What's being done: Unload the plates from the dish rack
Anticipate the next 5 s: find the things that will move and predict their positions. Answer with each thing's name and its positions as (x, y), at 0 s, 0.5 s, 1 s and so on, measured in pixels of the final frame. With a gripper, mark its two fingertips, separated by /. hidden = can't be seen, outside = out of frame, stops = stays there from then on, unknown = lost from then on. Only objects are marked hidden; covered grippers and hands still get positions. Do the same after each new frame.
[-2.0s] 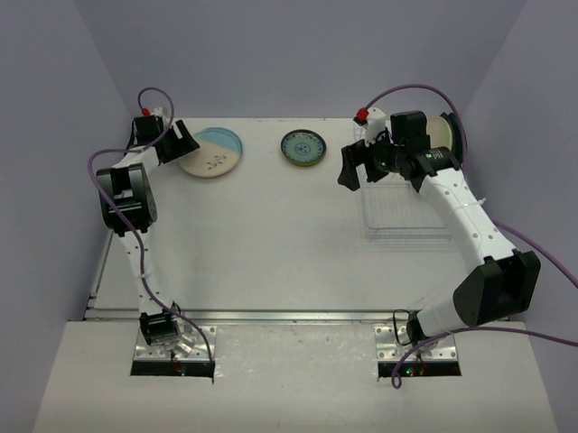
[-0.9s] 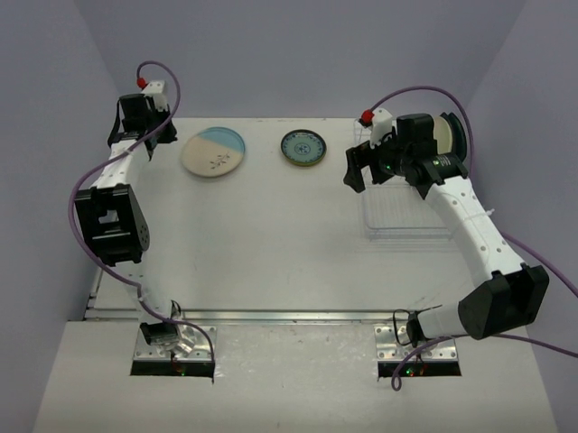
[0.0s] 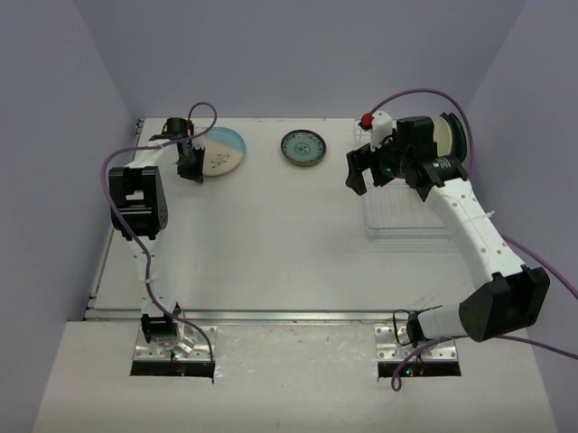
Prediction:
robot's left gripper: (201, 181)/(202, 181) (201, 178)/(216, 181) (177, 117)/(208, 127) (180, 130)/(209, 134) (181, 138)/(210, 141) (181, 138)/(210, 141) (182, 139)/(211, 142) (183, 139)/(212, 143) (184, 140)/(213, 143) (185, 141)/(213, 144) (190, 141)/(217, 147)
robot's right gripper: (348, 182)/(374, 166) (349, 181)/(375, 166) (410, 143)/(443, 144) (427, 141)/(459, 146) (426, 139)/(457, 143) (426, 139)/(455, 143) (425, 142)/(454, 145) (423, 136)/(453, 139) (422, 142)/(452, 145) (421, 146)/(448, 148) (430, 146)/(437, 147)

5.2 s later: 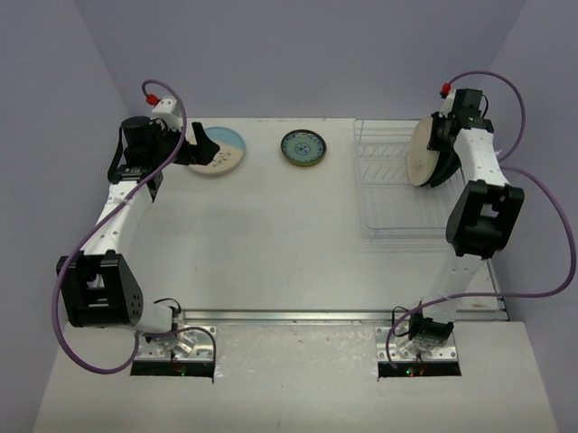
green and cream round plate: (424, 151) (431, 130) (360, 175) (302, 214) (306, 212) (288, 197) (237, 154) (209, 136) (210, 145) (211, 151) (213, 150)
robot's left gripper: (192, 142)/(218, 148) (193, 145)/(219, 150) (227, 145)/(242, 157) (278, 177)/(282, 193) (281, 202)/(281, 203) (275, 193)/(275, 194) (206, 137)/(208, 137) (188, 132)/(189, 131) (188, 139)/(190, 138) (181, 161)/(188, 157) (184, 157)/(201, 153)
robot's right gripper: (430, 147)/(433, 147) (440, 132)/(443, 132) (379, 131)/(381, 131) (310, 201)/(311, 199) (312, 201)/(313, 199) (306, 197)/(323, 180) (316, 188)/(340, 174) (318, 188)/(342, 175) stops

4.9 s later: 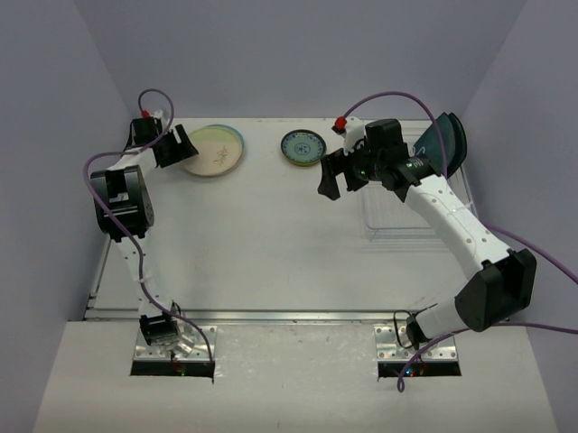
dark teal square plate: (436, 150) (436, 150) (436, 150) (436, 150) (436, 150) (434, 149) (407, 151) (377, 153) (330, 182) (305, 197) (295, 209)
robot's left gripper: (182, 158)/(198, 153) (184, 153)/(203, 148) (177, 111)/(203, 118) (221, 133)/(245, 149) (222, 134)/(247, 150) (222, 134)/(247, 150) (223, 131)/(250, 148) (221, 125)/(247, 140) (255, 152)/(267, 168) (267, 184)/(274, 196) (276, 198)/(280, 207)
robot's right gripper: (320, 189)/(344, 175) (322, 189)/(347, 174) (386, 151)/(417, 150) (440, 131)/(462, 132) (442, 142)/(461, 142) (444, 147)/(452, 147) (452, 146)/(453, 146) (461, 111)/(461, 111) (343, 176)/(344, 176) (318, 186)/(318, 186) (309, 195)/(309, 195)

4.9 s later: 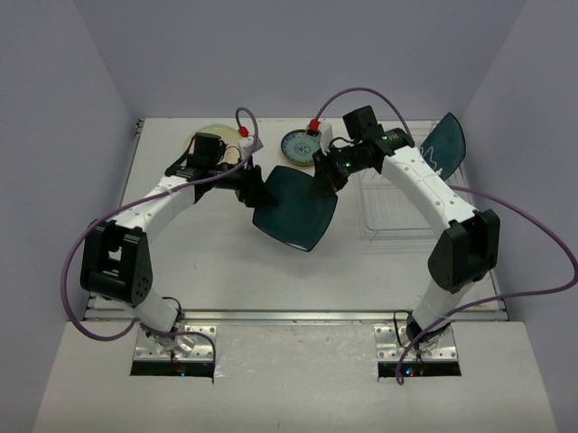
dark teal square plate: (295, 208) (293, 213) (269, 203) (268, 204) (263, 194) (265, 194) (269, 195) stops
robot's left gripper: (275, 195)/(279, 204) (283, 215)/(283, 217) (260, 211)/(261, 212) (260, 210)/(261, 210) (247, 204)/(254, 203) (244, 201)/(257, 201) (244, 197)/(260, 198) (229, 180)/(249, 186) (236, 152)/(257, 165) (234, 163)/(255, 176) (235, 162)/(256, 175)
robot's right gripper: (310, 195)/(310, 194) (308, 194)/(308, 194) (318, 177)/(337, 169) (333, 169)/(354, 166) (333, 173)/(353, 170) (333, 174)/(353, 171) (334, 174)/(353, 171) (384, 141)/(412, 141) (436, 118)/(470, 113) (441, 133)/(472, 128) (440, 143)/(458, 140)

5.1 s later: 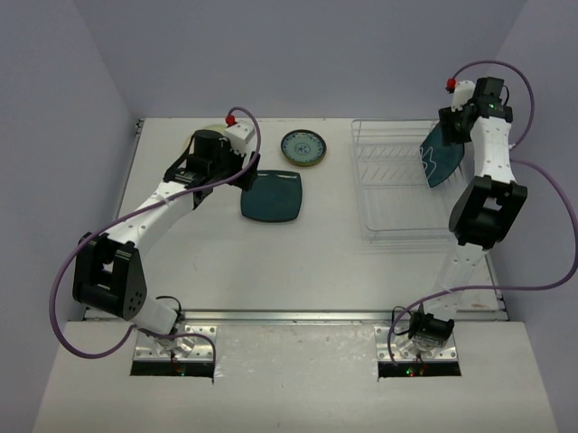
dark teal square plate: (443, 152) (438, 151) (449, 135) (435, 120) (380, 139) (349, 152) (338, 156) (327, 162) (302, 169) (268, 176) (269, 184)
robot's left gripper: (235, 162)/(256, 175) (235, 162)/(260, 178) (235, 158)/(261, 172) (245, 159)/(267, 169) (274, 181)/(283, 177) (303, 197)/(311, 188) (312, 185)/(315, 175) (318, 179)/(318, 178) (282, 186)/(283, 186) (256, 188)/(257, 187) (258, 194)/(259, 193)
robot's right gripper: (442, 143)/(457, 140) (449, 144)/(451, 144) (461, 135)/(463, 134) (463, 104)/(465, 104) (384, 152)/(385, 152) (369, 152)/(370, 153) (357, 156)/(358, 158) (349, 158)/(350, 159) (343, 157)/(360, 174) (351, 156)/(368, 172) (351, 157)/(368, 173)

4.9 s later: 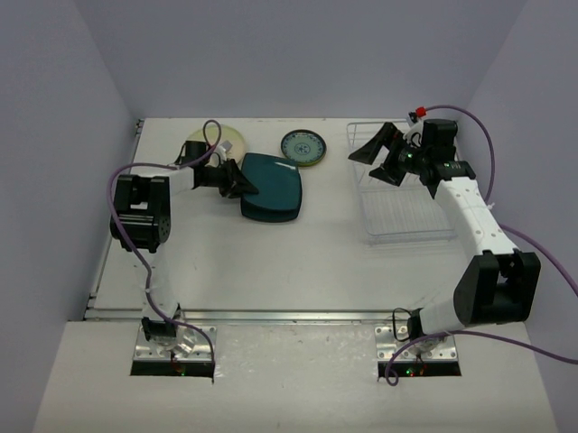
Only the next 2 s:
robot's left gripper: (258, 194)/(259, 193) (252, 202)/(262, 193) (240, 198)/(263, 196) (235, 193)/(260, 196) (197, 155)/(229, 163)
robot's right gripper: (351, 157)/(368, 172) (352, 157)/(369, 173) (352, 160)/(369, 175) (362, 163)/(383, 175) (390, 189)/(422, 186)

